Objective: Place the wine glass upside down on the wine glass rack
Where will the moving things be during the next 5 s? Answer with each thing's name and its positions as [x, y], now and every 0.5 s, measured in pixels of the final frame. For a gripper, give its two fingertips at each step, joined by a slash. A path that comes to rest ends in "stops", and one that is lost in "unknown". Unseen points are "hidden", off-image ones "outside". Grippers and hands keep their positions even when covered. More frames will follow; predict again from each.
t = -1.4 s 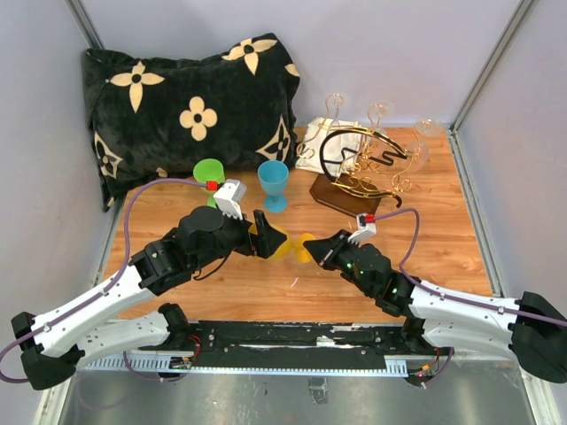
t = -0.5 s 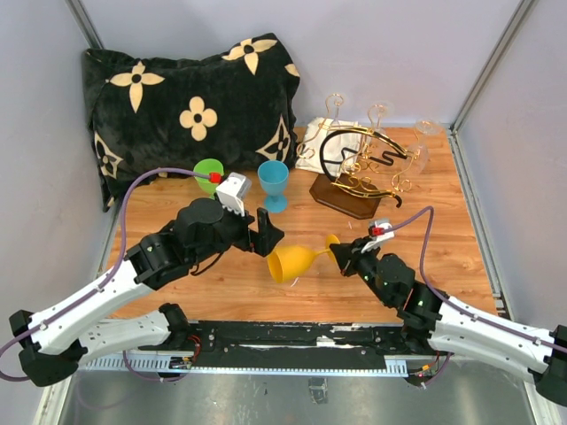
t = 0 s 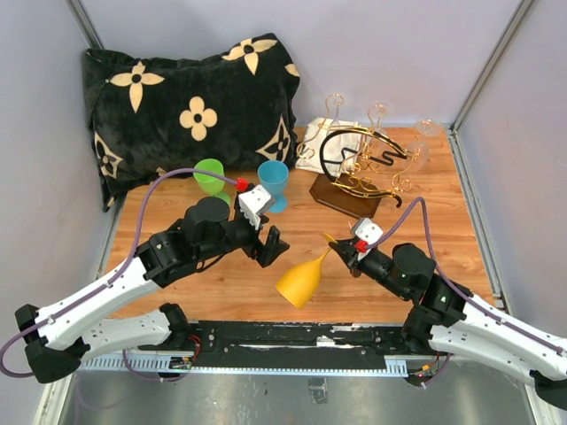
yellow plastic wine glass: [304, 275] [301, 285] [298, 295] [295, 305] [297, 289] [299, 272] [299, 259] [299, 254] [299, 251] [301, 246] [307, 238]
robot's left gripper: [269, 221]/[290, 245] [287, 227]/[292, 258] [301, 246]/[300, 266] [303, 254]/[302, 261] [301, 256]/[301, 257] [287, 235]/[287, 236] [282, 221]/[282, 221] [285, 218]/[285, 219] [282, 217]/[283, 217] [278, 204]/[283, 220] [267, 190]/[287, 224]
robot's right gripper: [329, 241]/[330, 241] [309, 254]/[310, 253] [306, 258]/[307, 257] [302, 258]/[302, 257] [301, 266]/[303, 253] [324, 244]/[337, 224] [298, 242]/[310, 230] [285, 236]/[294, 228] [286, 226]/[287, 226] [287, 225]/[288, 224] [303, 224]/[304, 223]

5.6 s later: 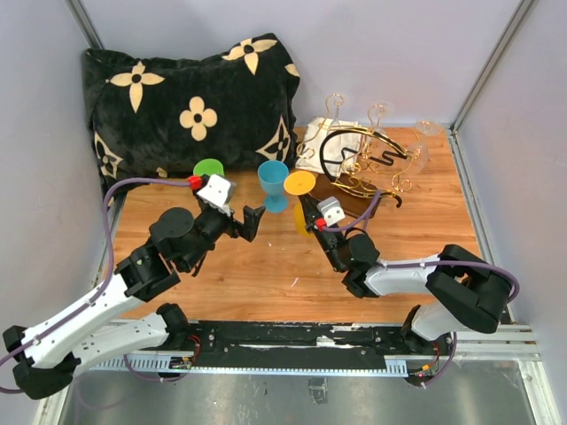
yellow plastic wine glass: [307, 207] [318, 188] [317, 181] [319, 173] [316, 170] [311, 169] [305, 171] [304, 174] [308, 176] [313, 174] [314, 170]
robot's left gripper: [231, 186]/[264, 205] [217, 189]/[252, 202] [217, 192]/[252, 206] [217, 194]/[251, 207] [217, 197]/[251, 210] stops
robot's right gripper: [299, 191]/[300, 191] [314, 171]/[316, 170] [313, 163]/[315, 163] [315, 155]/[317, 155] [315, 152]/[316, 152] [309, 151]/[310, 151] [301, 154]/[303, 154] [299, 159]/[301, 159] [303, 162]/[305, 161] [312, 157]/[313, 157] [310, 155]/[314, 154]

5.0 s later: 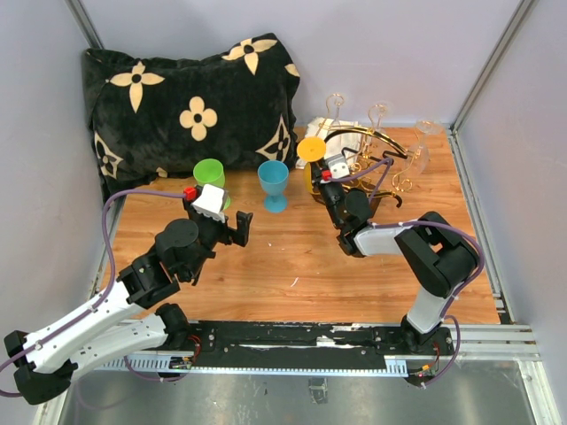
blue plastic wine glass: [274, 184] [274, 184] [274, 184] [274, 184] [274, 184] [274, 184] [274, 183] [275, 180] [271, 181] [263, 195] [264, 217]
robot's left gripper: [217, 199]/[251, 211] [213, 201]/[247, 211] [217, 205]/[251, 214] [229, 201]/[261, 208] [244, 197]/[274, 204] [255, 193]/[284, 201] [259, 179]/[287, 187] [260, 169]/[288, 177] [259, 172]/[283, 179] [248, 188]/[273, 195] [247, 210]/[272, 221]
robot's right gripper: [310, 155]/[314, 154] [305, 161]/[318, 156] [306, 178]/[324, 167] [306, 212]/[326, 195] [324, 237]/[350, 217] [332, 247]/[359, 228] [332, 248]/[359, 230] [332, 249]/[360, 231] [332, 249]/[360, 232] [325, 250]/[352, 235] [308, 241]/[333, 233]

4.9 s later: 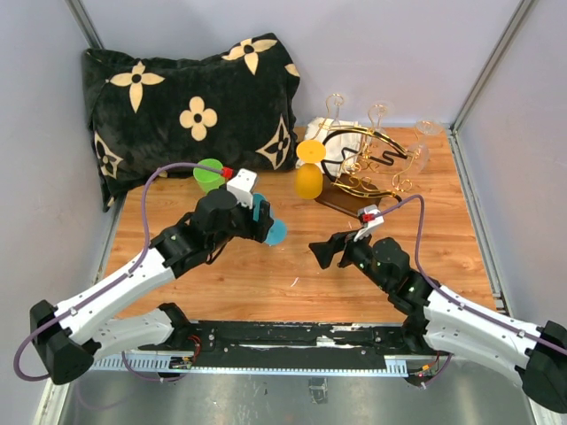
blue plastic wine glass: [263, 217] [272, 218] [278, 219] [279, 224] [283, 232] [288, 240] [288, 273] [287, 286] [290, 279] [289, 297] [285, 298]
robot's left gripper: [247, 209]/[272, 219] [256, 212]/[279, 224] [264, 210]/[285, 223] [264, 214]/[284, 227] [261, 213]/[286, 229] [249, 212]/[274, 227] [236, 210]/[264, 224] [242, 211]/[269, 230] [250, 211]/[271, 240] [274, 232]/[278, 258] [284, 248]/[284, 264]
robot's right gripper: [311, 243]/[335, 234] [304, 233]/[318, 234] [303, 231]/[310, 232] [303, 230]/[305, 230] [305, 230]/[305, 230] [314, 231]/[315, 231] [318, 249]/[319, 249] [307, 252]/[307, 251] [300, 248]/[300, 247] [293, 264]/[293, 263] [290, 265]/[290, 264]

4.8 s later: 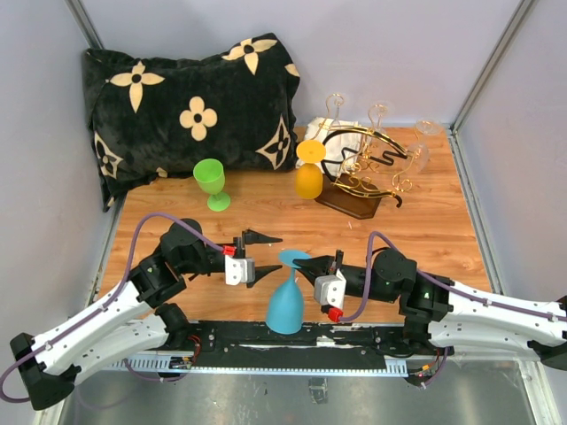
blue plastic wine glass: [287, 297] [281, 299] [293, 298] [292, 281] [290, 266] [289, 261] [290, 260] [289, 261] [286, 262] [280, 258] [281, 250]
robot's left gripper: [282, 242]/[282, 266] [285, 254]/[285, 260] [282, 255]/[282, 256] [272, 236]/[273, 238] [271, 231]/[271, 232] [269, 225]/[270, 226] [270, 226]/[271, 227] [271, 228]/[271, 229] [268, 229]/[268, 230] [262, 221]/[265, 232] [259, 212]/[267, 240]
robot's right gripper: [292, 264]/[292, 263] [286, 263]/[286, 262] [289, 256]/[293, 242] [305, 247]/[319, 223] [300, 250]/[318, 232] [288, 257]/[304, 241] [280, 258]/[295, 243] [275, 245]/[286, 237] [274, 241]/[277, 238] [273, 237]/[276, 235] [278, 232]/[281, 230]

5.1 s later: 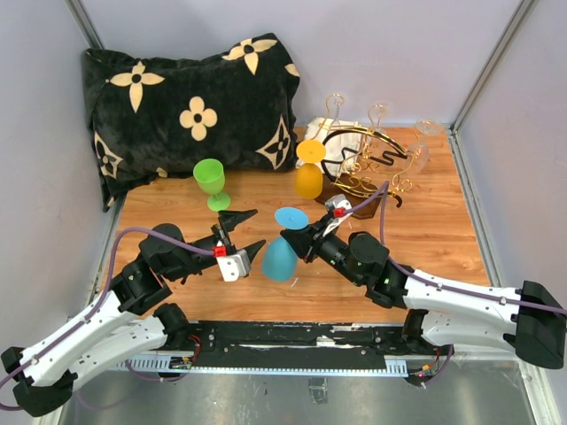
blue plastic wine glass: [283, 248] [303, 252] [303, 256] [305, 251] [308, 247] [307, 248] [308, 250] [315, 252] [320, 253] [326, 250] [346, 237]
robot's left gripper: [259, 212]/[267, 241] [264, 215]/[274, 249] [266, 191]/[285, 219] [270, 200]/[291, 217] [273, 210]/[294, 224] [264, 200]/[287, 215] [272, 210]/[293, 226] [271, 211]/[293, 226] [270, 210]/[293, 226] [264, 203]/[289, 221] [259, 203]/[285, 223]
robot's right gripper: [282, 230]/[285, 228] [296, 240]/[299, 237] [295, 250]/[296, 246] [298, 244]/[300, 240] [301, 241]/[303, 238] [299, 245]/[300, 242] [298, 244]/[300, 240] [302, 241]/[304, 238] [303, 240]/[305, 237] [312, 238]/[314, 235] [341, 222]/[344, 220]

